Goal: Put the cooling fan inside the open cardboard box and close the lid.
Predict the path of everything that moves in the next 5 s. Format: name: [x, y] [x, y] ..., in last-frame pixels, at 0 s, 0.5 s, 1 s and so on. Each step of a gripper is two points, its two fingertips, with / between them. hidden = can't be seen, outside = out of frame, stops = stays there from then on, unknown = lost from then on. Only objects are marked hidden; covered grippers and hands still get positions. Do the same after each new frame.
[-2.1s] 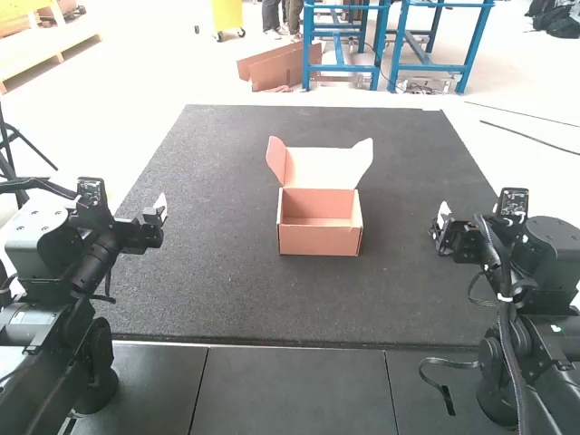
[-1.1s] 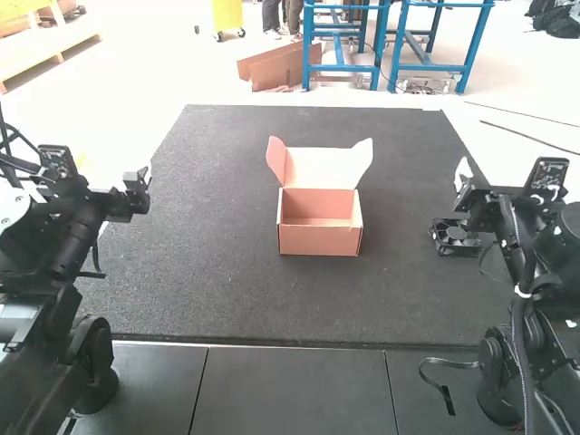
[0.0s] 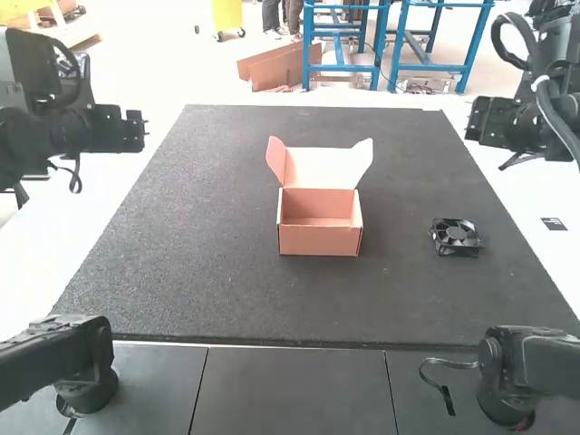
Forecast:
black cooling fan: [456, 237] [456, 237] [456, 237] [456, 237] [456, 237] [456, 237] [456, 237] [461, 237] [463, 210] [433, 175] [367, 171]
robot's left gripper: [90, 127]/[145, 126] [105, 125]/[158, 126] [110, 129]/[162, 128] [112, 130]/[163, 127] [114, 127]/[164, 124] [117, 137]/[166, 133] [119, 140]/[168, 137] [121, 144]/[170, 141] [121, 146]/[170, 143] [123, 160]/[171, 159] [121, 159]/[170, 158]
robot's right gripper: [472, 128]/[528, 133] [460, 154]/[511, 152] [488, 180]/[536, 181] [486, 198]/[529, 203] [481, 221]/[523, 222] [473, 226]/[513, 225] [472, 236]/[511, 236] [485, 237]/[485, 237] [481, 222]/[481, 222] [462, 169]/[462, 169] [388, 172]/[388, 172]

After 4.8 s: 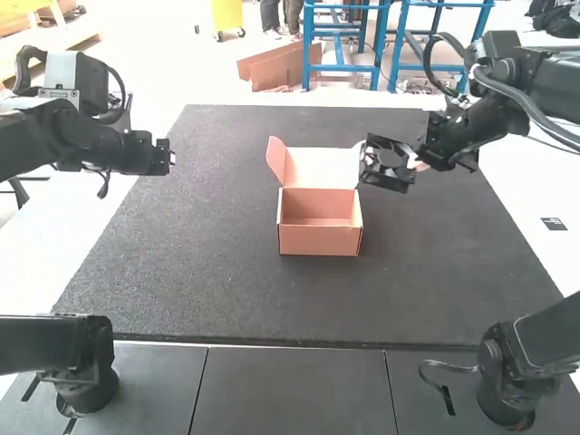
black cooling fan: [388, 163] [336, 184] [326, 188] [320, 199] [318, 225] stops
robot's left gripper: [123, 162]/[171, 161] [118, 156]/[167, 155] [114, 156]/[165, 155] [114, 155]/[164, 154] [117, 153]/[167, 152] [164, 152]/[208, 154] [199, 146]/[239, 148] [212, 148]/[249, 149] [235, 145]/[271, 144] [253, 154]/[287, 151] [253, 155]/[287, 152]
robot's right gripper: [412, 167]/[412, 167] [361, 184]/[361, 184] [341, 184]/[341, 184] [340, 196]/[340, 196] [323, 187]/[343, 189] [345, 140]/[381, 151] [362, 134]/[398, 139] [366, 135]/[400, 139] [356, 137]/[388, 146] [360, 139]/[379, 145] [366, 141]/[371, 143]

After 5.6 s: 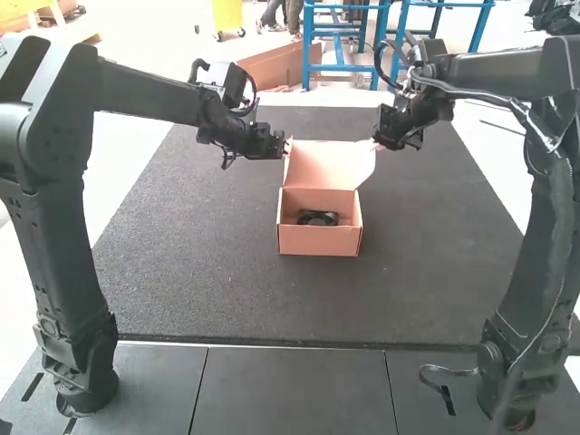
cardboard box with hinged lid: [323, 197] [322, 194] [321, 194] [319, 195] [319, 199] [319, 204] [318, 206] [318, 206] [318, 206] [318, 208] [317, 220]
robot's left gripper: [253, 156]/[287, 153] [251, 150]/[286, 146] [251, 157]/[286, 154] [251, 161]/[286, 158] [252, 169]/[287, 167] [245, 182]/[280, 180] [236, 187]/[273, 188] [210, 153]/[249, 157] [255, 132]/[291, 138] [267, 154]/[302, 160] [260, 192]/[294, 200]
robot's right gripper: [371, 148]/[371, 148] [367, 158]/[367, 158] [365, 162]/[365, 162] [360, 178]/[360, 178] [360, 192]/[360, 192] [361, 203]/[361, 203] [347, 203]/[381, 215] [364, 183]/[399, 184] [419, 151]/[462, 147] [412, 171]/[453, 171] [409, 162]/[450, 164]

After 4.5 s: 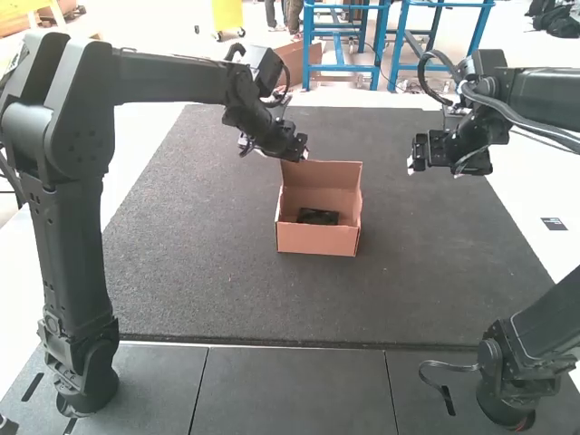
cardboard box with hinged lid: [318, 208] [317, 220] stops
robot's left gripper: [267, 154]/[302, 160] [260, 192]/[294, 200] [255, 169]/[289, 175] [215, 87]/[254, 89] [157, 76]/[203, 78] [159, 134]/[201, 130] [139, 152]/[182, 146] [119, 175]/[164, 169] [121, 184]/[168, 183] [120, 197]/[169, 199] [111, 199]/[161, 199]
robot's right gripper: [412, 171]/[453, 171] [409, 162]/[450, 164] [407, 158]/[447, 162] [414, 117]/[456, 123] [441, 95]/[489, 98] [444, 150]/[493, 150] [448, 173]/[498, 174] [440, 200]/[488, 199] [437, 199]/[486, 197] [442, 206]/[491, 207] [443, 209]/[493, 210]

